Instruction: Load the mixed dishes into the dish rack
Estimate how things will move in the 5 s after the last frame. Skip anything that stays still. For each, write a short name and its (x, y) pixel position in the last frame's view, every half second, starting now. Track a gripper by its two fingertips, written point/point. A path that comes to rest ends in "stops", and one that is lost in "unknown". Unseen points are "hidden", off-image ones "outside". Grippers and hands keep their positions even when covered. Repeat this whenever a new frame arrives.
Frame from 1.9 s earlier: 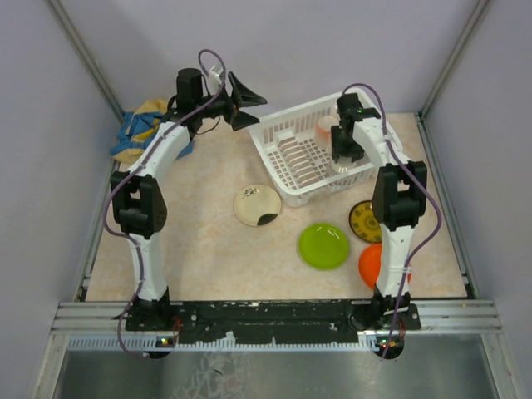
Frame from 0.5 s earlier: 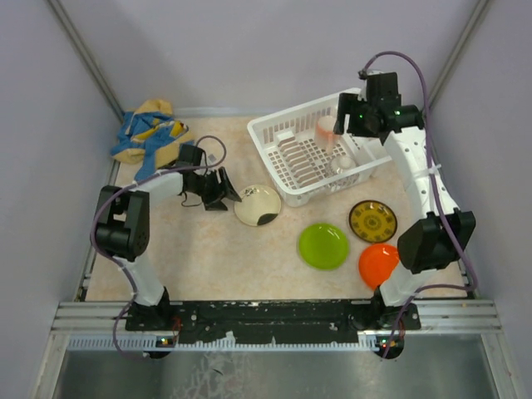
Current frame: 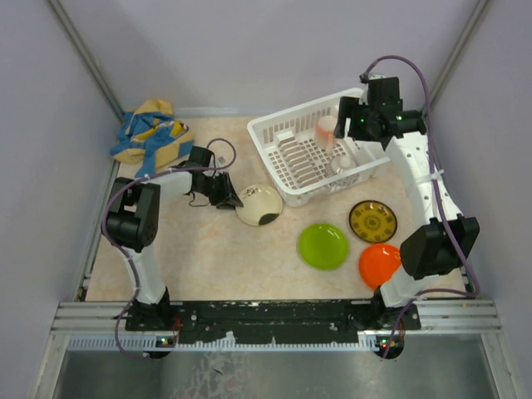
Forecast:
cream plate with dark patch: (258, 205) (259, 205) (251, 186) (249, 164) (253, 156) (259, 151) (269, 149) (291, 139) (317, 138) (334, 137) (342, 136)
robot's left gripper: (239, 208)/(243, 206) (239, 207)/(239, 207) (227, 182)/(227, 182) (227, 162)/(227, 162) (230, 161)/(230, 161) (239, 154)/(239, 154) (248, 148)/(249, 147) (241, 120)/(254, 113) (244, 128)/(257, 124) (252, 123)/(260, 121) (259, 128)/(259, 128)
robot's right gripper: (336, 132)/(360, 134) (327, 132)/(350, 133) (302, 136)/(320, 136) (285, 139)/(300, 140) (281, 143)/(294, 145) (278, 154)/(286, 157) (285, 153)/(286, 154) (307, 145)/(308, 145) (332, 143)/(332, 143) (349, 143)/(349, 143) (359, 141)/(359, 141)

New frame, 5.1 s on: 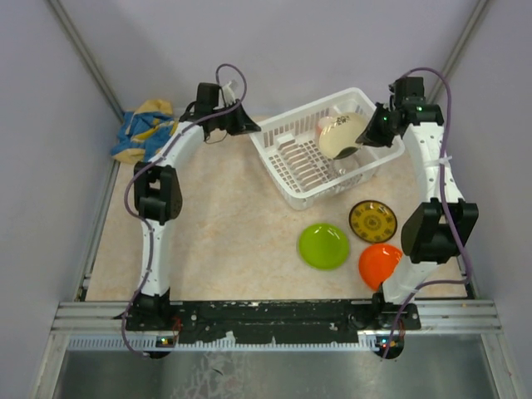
white dish rack: (325, 148) (305, 160) (290, 171) (303, 175) (303, 175) (303, 175) (303, 175) (301, 173) (288, 164) (281, 167) (274, 170)
cream plate with dark patch: (343, 136) (339, 141) (336, 135) (339, 131) (341, 132) (346, 128) (348, 128) (348, 130) (347, 131) (330, 135) (314, 140)
green plate: (323, 246) (323, 246) (324, 247) (345, 258) stops
orange plate: (385, 267) (385, 267) (385, 267) (396, 273) stops
pink mug: (327, 132) (304, 143) (286, 154) (293, 157) (293, 157) (293, 157) (293, 157) (291, 156) (278, 150) (262, 156) (246, 163)
small patterned white bowl: (345, 167) (328, 177) (314, 184) (329, 183) (329, 183) (329, 183) (329, 183) (327, 180) (315, 168) (301, 166) (286, 164)
robot's left gripper: (258, 131)/(258, 131) (232, 155)/(234, 154) (217, 179)/(219, 178) (231, 201)/(244, 196) (234, 147)/(253, 144) (257, 136)/(275, 140) (262, 135)/(277, 139) (270, 137)/(274, 138) (250, 135)/(254, 134) (219, 145)/(223, 144) (223, 162)/(229, 159)
robot's right gripper: (359, 142)/(360, 142) (355, 146)/(355, 147) (352, 141)/(352, 142) (355, 138)/(356, 138) (357, 139)/(358, 139) (363, 134)/(363, 135) (365, 136)/(365, 136) (365, 137)/(365, 137) (363, 138)/(363, 139) (349, 130)/(350, 131) (330, 139)/(331, 139)

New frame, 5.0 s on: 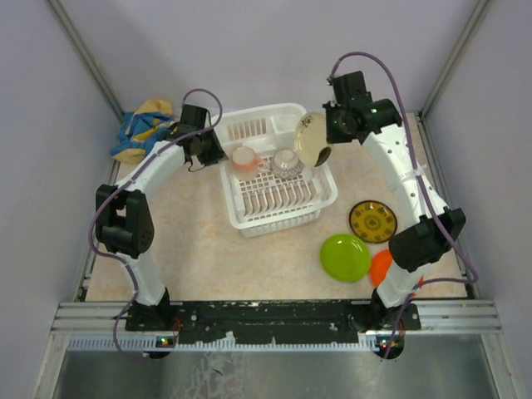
cream plate with dark patch: (313, 140) (312, 152) (311, 168) (309, 178) (306, 182) stops
robot's left gripper: (223, 161)/(228, 159) (222, 166)/(238, 157) (208, 145)/(225, 134) (206, 144)/(223, 133) (203, 145)/(220, 135) (202, 146)/(219, 136) (202, 148)/(219, 138) (203, 149)/(220, 139) (204, 144)/(222, 135) (209, 120)/(228, 117) (210, 110)/(229, 109)
robot's right gripper: (331, 139)/(331, 139) (325, 148)/(326, 148) (322, 159)/(323, 159) (320, 169)/(320, 169) (316, 176)/(317, 175) (316, 177)/(316, 177) (314, 185)/(316, 185) (306, 193)/(323, 188) (308, 174)/(330, 171) (327, 186)/(350, 186) (326, 202)/(345, 203)

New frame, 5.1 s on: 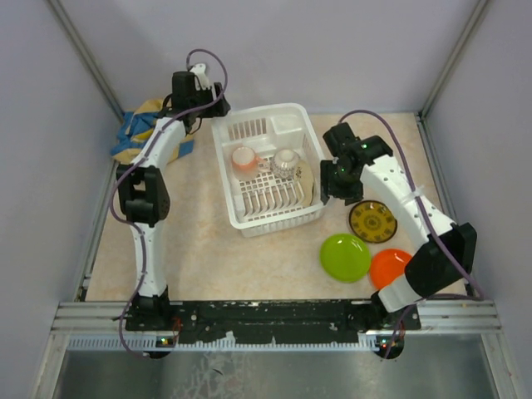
white dish rack: (274, 170) (274, 170) (272, 170) (265, 167) (260, 162) stops
cream plate with dark patch: (304, 184) (304, 184) (304, 183) (301, 174) (297, 165) stops
yellow patterned plate: (372, 221) (372, 221) (372, 221) (372, 221) (372, 221) (372, 220) (370, 217) (365, 210) (364, 202) (363, 196) (363, 196)
pink mug: (246, 163) (246, 163) (244, 165) (238, 165) (233, 165) stops
small patterned white bowl: (286, 164) (286, 164) (284, 164) (275, 159) (268, 154) stops
robot's left gripper: (211, 108)/(228, 107) (220, 110)/(229, 110) (217, 114)/(226, 113) (204, 118)/(212, 118) (191, 125)/(206, 122) (190, 115)/(207, 110) (190, 118)/(207, 112) (184, 112)/(202, 107) (181, 112)/(200, 107) (181, 111)/(200, 106) (184, 109)/(203, 103)
robot's right gripper: (327, 202)/(345, 203) (337, 218)/(344, 219) (333, 217)/(339, 217) (335, 206)/(340, 206) (342, 193)/(354, 193) (370, 207)/(386, 212) (370, 210)/(379, 214) (366, 199)/(374, 201) (364, 181)/(372, 184) (362, 183)/(370, 186) (373, 189)/(391, 199)

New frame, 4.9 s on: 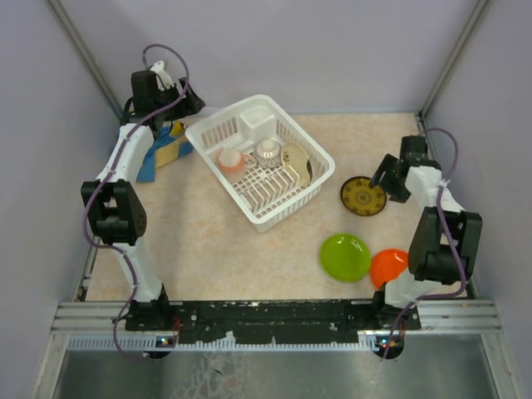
yellow patterned plate: (363, 196) (363, 196) (360, 193) (363, 184) (368, 172) (373, 142) (336, 119) (311, 120) (287, 122) (282, 125) (283, 128)
robot's left gripper: (184, 109)/(203, 103) (187, 110)/(206, 104) (183, 107)/(203, 101) (192, 112)/(210, 105) (218, 112)/(231, 106) (250, 123)/(262, 118) (269, 132)/(276, 120) (274, 128)/(280, 117) (276, 123)/(277, 121) (277, 126)/(277, 125) (271, 135)/(277, 126)
robot's right gripper: (373, 188)/(390, 198) (373, 203)/(385, 215) (373, 205)/(376, 210) (374, 205)/(374, 205) (385, 186)/(385, 186) (391, 157)/(391, 157) (356, 132)/(356, 132) (322, 130)/(322, 130) (304, 130)/(304, 131) (299, 127)/(303, 130) (297, 129)/(297, 129)

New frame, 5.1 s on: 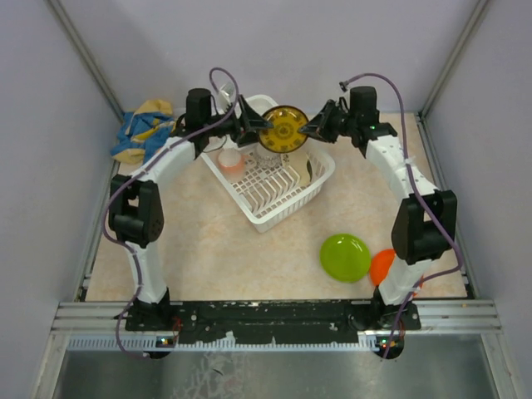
yellow patterned plate: (283, 129) (286, 135) (287, 155) (289, 158) (288, 162) (286, 167) stops
robot's left gripper: (263, 137)/(271, 125) (202, 124)/(215, 110) (202, 134)/(216, 120) (200, 141)/(213, 126) (196, 144)/(209, 129) (194, 145)/(207, 130) (194, 144)/(207, 129) (194, 144)/(207, 129) (194, 145)/(207, 131) (195, 150)/(208, 135) (195, 150)/(208, 135)
robot's right gripper: (299, 131)/(300, 131) (300, 128)/(301, 127) (299, 144)/(300, 143) (297, 145)/(297, 145) (292, 153)/(293, 153) (292, 162)/(292, 161) (287, 168)/(293, 164) (284, 171)/(299, 161) (299, 150)/(321, 141) (331, 203)/(355, 198) (334, 228)/(355, 227)

